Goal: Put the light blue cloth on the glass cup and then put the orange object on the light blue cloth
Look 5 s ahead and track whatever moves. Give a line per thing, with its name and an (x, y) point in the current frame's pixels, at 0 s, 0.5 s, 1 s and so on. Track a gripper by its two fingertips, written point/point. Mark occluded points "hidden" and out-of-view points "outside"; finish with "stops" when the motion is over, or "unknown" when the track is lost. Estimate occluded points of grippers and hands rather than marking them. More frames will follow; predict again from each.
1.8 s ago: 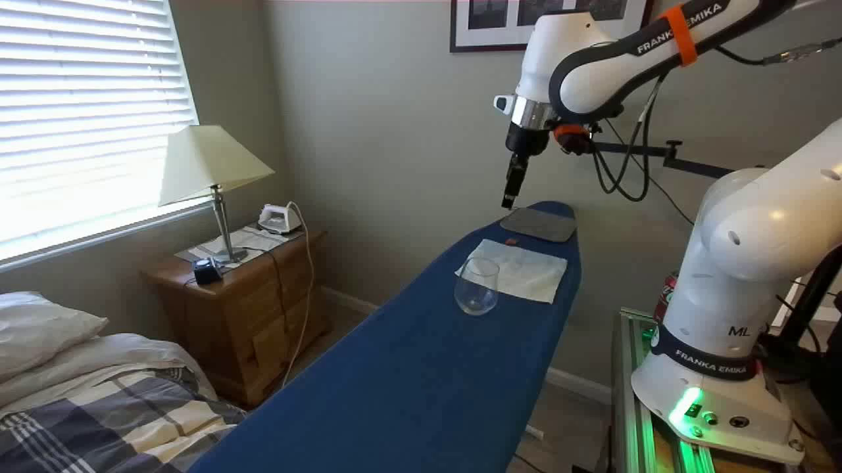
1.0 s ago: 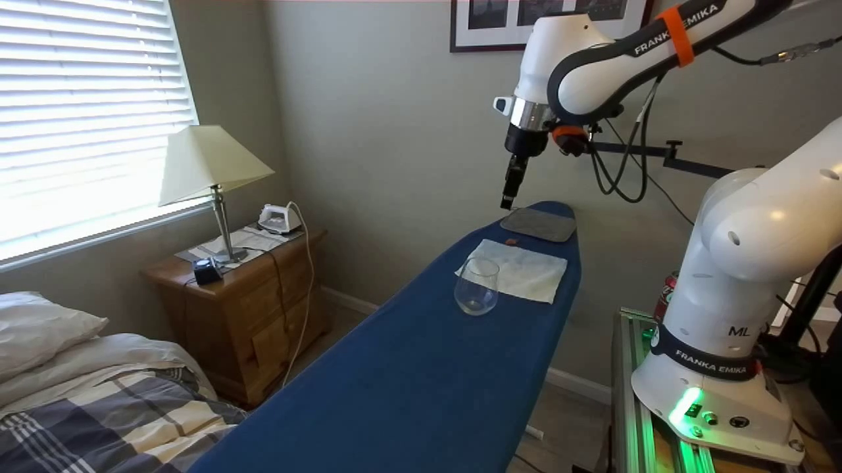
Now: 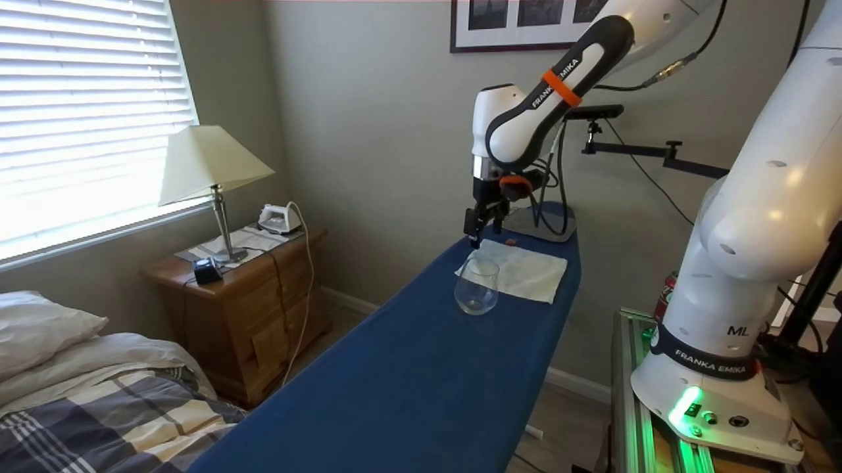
light blue cloth: (513, 271) (513, 271) (513, 271) (513, 271) (513, 271) (515, 271) (519, 271) (522, 272) (511, 272) (493, 271) (479, 272)
gripper: (496, 234)/(476, 247) (489, 250)/(468, 263) (476, 259)/(454, 271) (464, 265)/(451, 272) (470, 266)/(452, 276) (466, 270)/(457, 276) (461, 266)/(460, 266) (470, 252)/(469, 253) (469, 239)/(468, 239) (459, 234)/(459, 234) (461, 238)/(461, 238)

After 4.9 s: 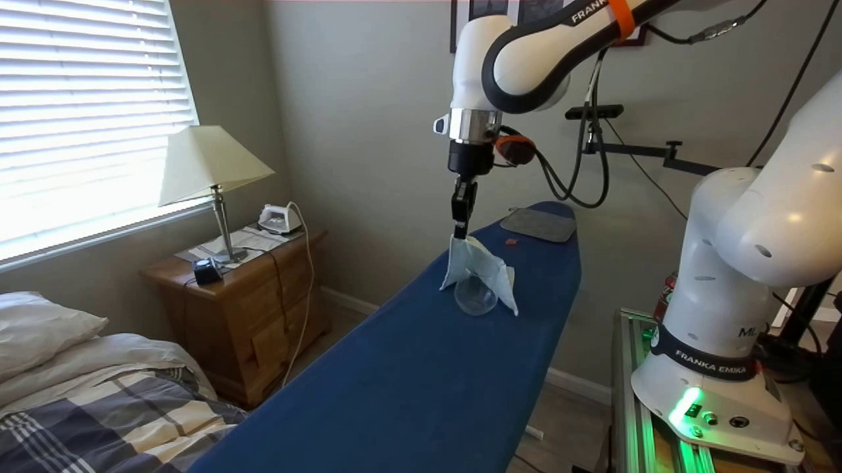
gripper: (460, 236)/(460, 237) (463, 238)/(462, 239) (463, 240)/(463, 240) (454, 236)/(453, 236) (453, 236)/(450, 241) (454, 232)/(448, 244) (469, 233)/(463, 246) (484, 241)/(482, 252) (479, 255)/(478, 258) (475, 258)/(474, 259) (479, 266)/(479, 267)

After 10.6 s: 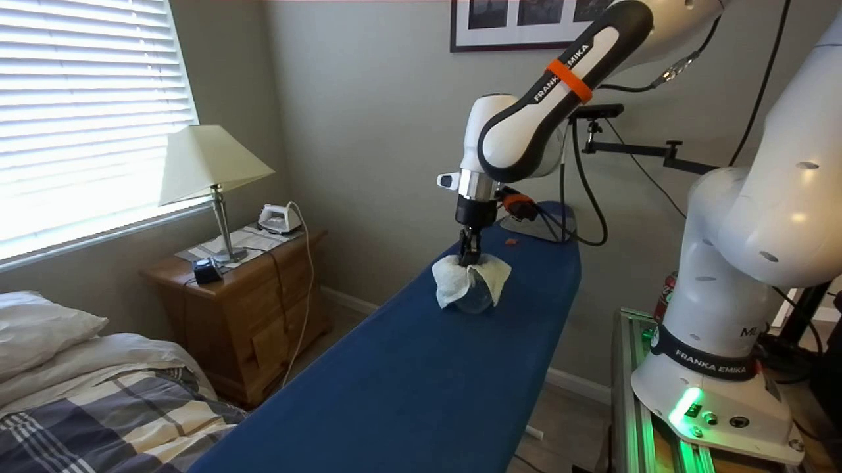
gripper: (463, 279)/(463, 280) (460, 282)/(461, 283) (465, 281)/(466, 282) (469, 278)/(470, 278) (471, 274)/(471, 275) (480, 281)/(480, 281) (480, 285)/(480, 285) (471, 282)/(471, 282) (467, 279)/(467, 279) (465, 274)/(465, 274) (466, 256)/(466, 257)

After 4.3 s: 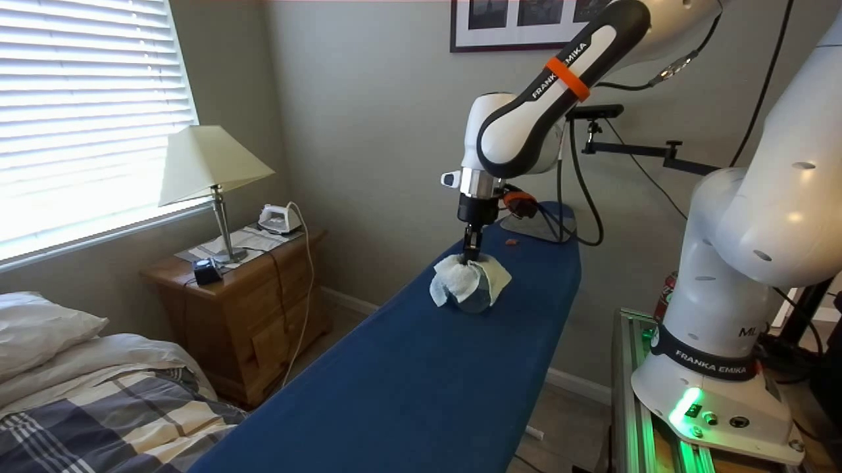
gripper: (467, 277)/(467, 278) (466, 263)/(466, 263) (466, 247)/(466, 247) (471, 235)/(471, 235) (501, 209)/(500, 210) (517, 213)/(511, 221) (522, 220)/(519, 234) (516, 227)/(514, 241) (512, 239)/(512, 249) stops

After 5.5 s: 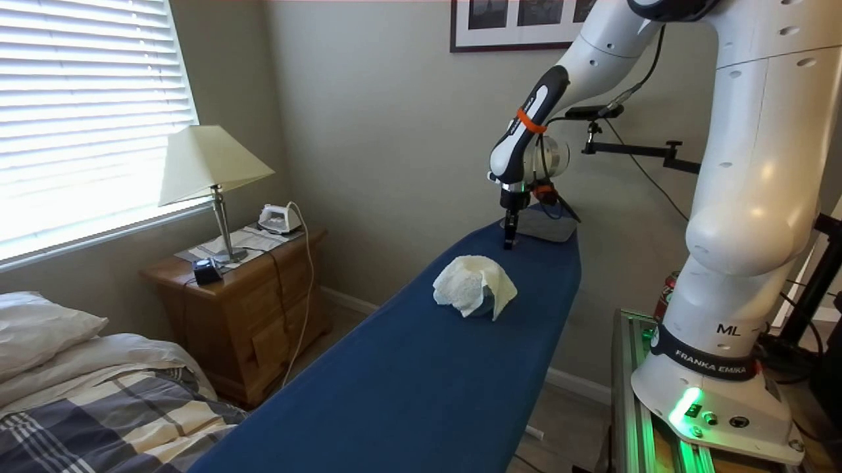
small orange object: (512, 242) (512, 242) (510, 243) (507, 241) (500, 240) (493, 243) (495, 260) stops
gripper: (509, 242)/(508, 248) (508, 243)/(508, 247) (507, 243)/(507, 246) (504, 243)/(504, 245) (497, 239)/(497, 243) (485, 238)/(486, 241) (473, 237)/(475, 241) (481, 244)/(486, 253) (498, 253)/(505, 263) stops

